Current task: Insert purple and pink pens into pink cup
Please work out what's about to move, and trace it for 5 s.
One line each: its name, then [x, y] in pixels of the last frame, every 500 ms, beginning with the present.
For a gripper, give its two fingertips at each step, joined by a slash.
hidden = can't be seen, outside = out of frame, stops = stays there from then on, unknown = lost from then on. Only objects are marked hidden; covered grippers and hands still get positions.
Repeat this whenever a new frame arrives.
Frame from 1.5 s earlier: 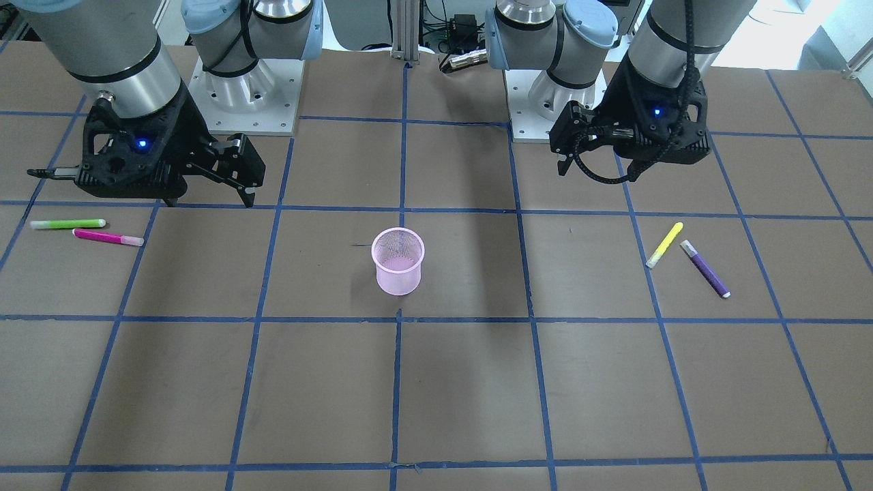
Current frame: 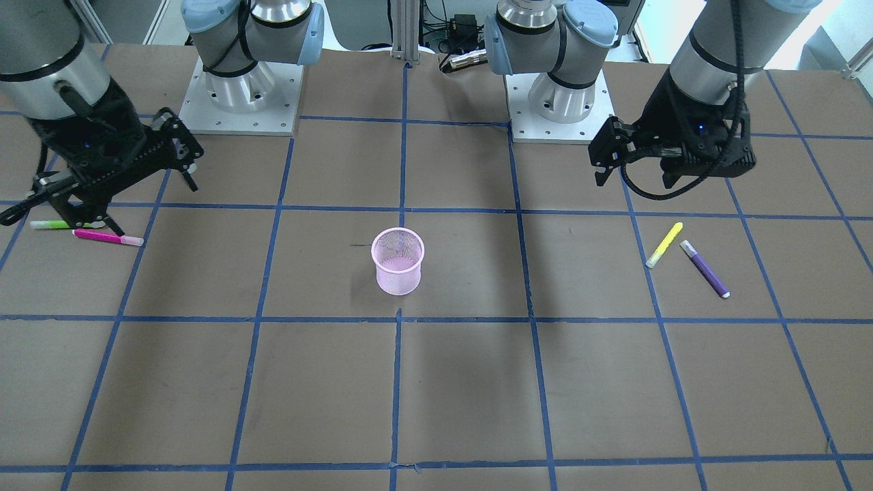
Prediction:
pink pen: [108, 237] [108, 237] [108, 237] [108, 237] [108, 237] [108, 237] [108, 237] [108, 237] [117, 235] [150, 226] [195, 219]
purple pen: [705, 269] [705, 269] [705, 269] [705, 269] [705, 269] [705, 269] [705, 269] [705, 269] [708, 269] [716, 269] [735, 267]
robot's left gripper: [662, 185]/[601, 183] [739, 203]/[686, 212] [775, 231]/[733, 247] [768, 256]/[733, 275] [764, 271]/[730, 290] [752, 282]/[720, 301] [742, 289]/[712, 306] [732, 291]/[714, 301] [724, 287]/[709, 296] [721, 285]/[715, 289] [763, 289]/[756, 293]
robot's right gripper: [188, 188]/[120, 228] [81, 184]/[30, 237] [74, 180]/[48, 230] [110, 202]/[93, 244] [121, 207]/[105, 247] [115, 219]/[100, 256] [112, 227]/[101, 254] [109, 238]/[105, 245] [107, 233]/[104, 240] [126, 223]/[124, 230] [199, 216]/[197, 223]

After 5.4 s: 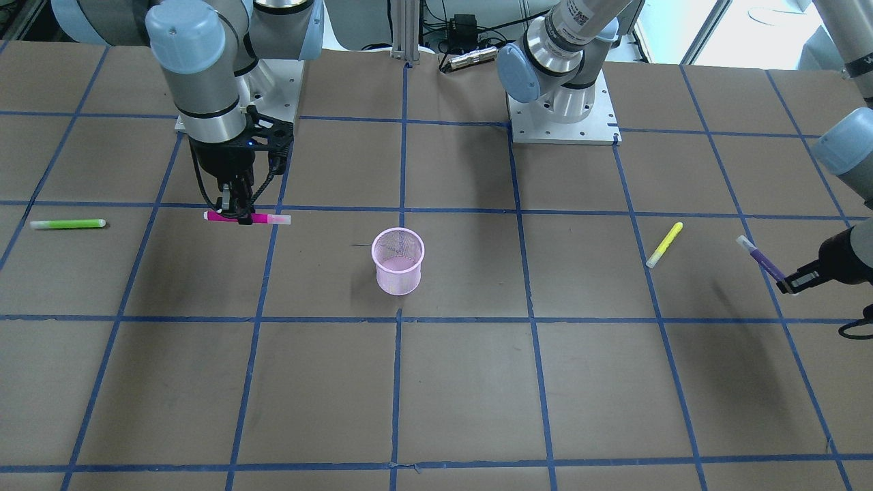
pink pen: [247, 218] [291, 223] [334, 228] [378, 233] [385, 244] [391, 255] stops
purple pen: [765, 262] [767, 261] [768, 261] [769, 261] [771, 262] [773, 264] [733, 278] [672, 293] [542, 296] [469, 276] [419, 264]
robot's left gripper: [787, 285]/[780, 288] [789, 281]/[781, 285] [789, 280]/[781, 284] [789, 280]/[782, 284] [791, 280]/[783, 283] [792, 284]/[784, 287] [788, 296]/[779, 299] [697, 318]/[687, 321] [553, 315]/[542, 317] [465, 290]/[454, 292] [426, 273]/[416, 275]
robot's right gripper: [249, 215]/[247, 222] [307, 217]/[304, 224] [359, 220]/[355, 228] [379, 230]/[377, 236] [381, 238]/[380, 245] [384, 233]/[380, 251] [373, 215]/[357, 254] [305, 189]/[265, 230] [271, 184]/[206, 213] [274, 172]/[202, 188] [272, 173]/[200, 183]

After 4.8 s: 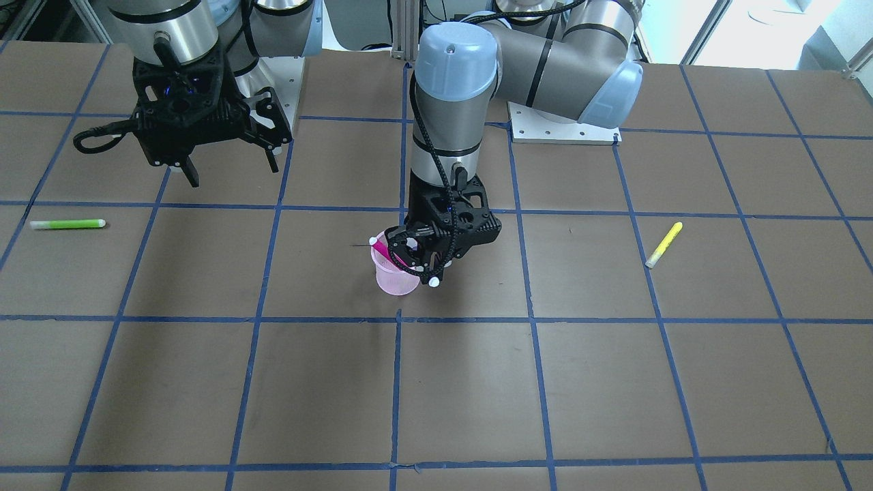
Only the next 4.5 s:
purple pen: [421, 263] [415, 264] [409, 266] [405, 267] [402, 269] stops
robot's left gripper: [435, 278]/[425, 280] [419, 270]/[409, 272] [419, 273]/[409, 275] [420, 277]/[411, 279] [418, 275]/[406, 277] [430, 261]/[379, 271] [473, 272]/[418, 282] [547, 258]/[487, 261] [611, 215]/[551, 215] [640, 175]/[578, 174]
robot's right gripper: [273, 168]/[200, 180] [270, 184]/[200, 184] [266, 194]/[197, 187] [267, 195]/[198, 188] [266, 196]/[198, 189] [266, 196]/[197, 189] [266, 196]/[198, 189] [265, 195]/[196, 189] [242, 189]/[168, 180] [262, 169]/[191, 164]

